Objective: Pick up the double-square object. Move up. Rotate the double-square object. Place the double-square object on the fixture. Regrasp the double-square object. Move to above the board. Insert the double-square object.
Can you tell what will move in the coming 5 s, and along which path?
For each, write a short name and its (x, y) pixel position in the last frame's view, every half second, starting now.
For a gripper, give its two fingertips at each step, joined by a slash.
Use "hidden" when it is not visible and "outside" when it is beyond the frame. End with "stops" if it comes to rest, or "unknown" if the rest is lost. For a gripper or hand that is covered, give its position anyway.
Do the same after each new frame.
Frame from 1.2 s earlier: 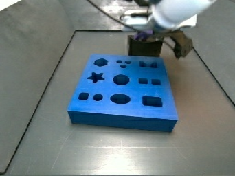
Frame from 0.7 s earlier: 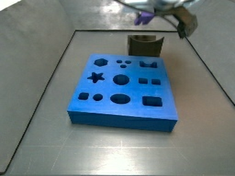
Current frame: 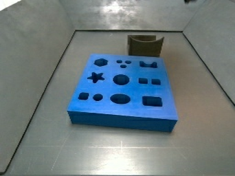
purple double-square peg: hidden hidden hidden hidden hidden hidden (121, 0) (134, 3) (146, 12) (151, 34) (156, 55)
gripper: outside outside outside outside outside outside outside outside (159, 3)/(138, 3) (163, 27)/(144, 27) (166, 50)/(150, 50)

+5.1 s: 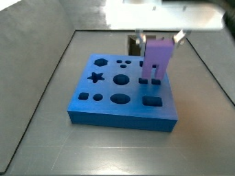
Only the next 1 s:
purple double-square peg: (157, 59) (154, 66) (151, 73)
gripper: (165, 55)/(149, 55) (161, 63)/(145, 63) (159, 71)/(143, 72)

